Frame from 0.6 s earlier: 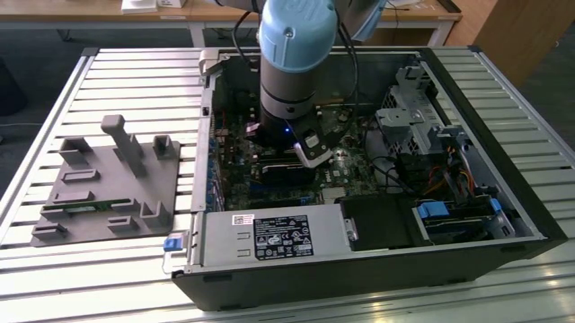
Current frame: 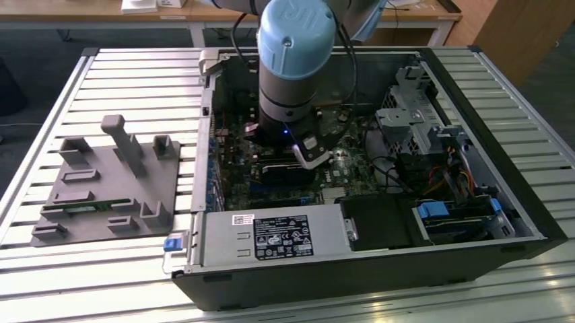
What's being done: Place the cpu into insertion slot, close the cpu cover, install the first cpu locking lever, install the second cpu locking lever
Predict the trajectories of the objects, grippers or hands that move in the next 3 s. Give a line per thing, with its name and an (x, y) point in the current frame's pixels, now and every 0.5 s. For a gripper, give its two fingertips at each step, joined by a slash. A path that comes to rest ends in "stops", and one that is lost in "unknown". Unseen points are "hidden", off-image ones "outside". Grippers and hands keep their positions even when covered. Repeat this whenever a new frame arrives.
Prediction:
gripper: (278, 154)/(278, 154) (276, 153)/(276, 153) (275, 153)/(275, 153) (275, 151)/(275, 151) (275, 147)/(275, 147) (276, 142)/(275, 142) (276, 137)/(275, 138)

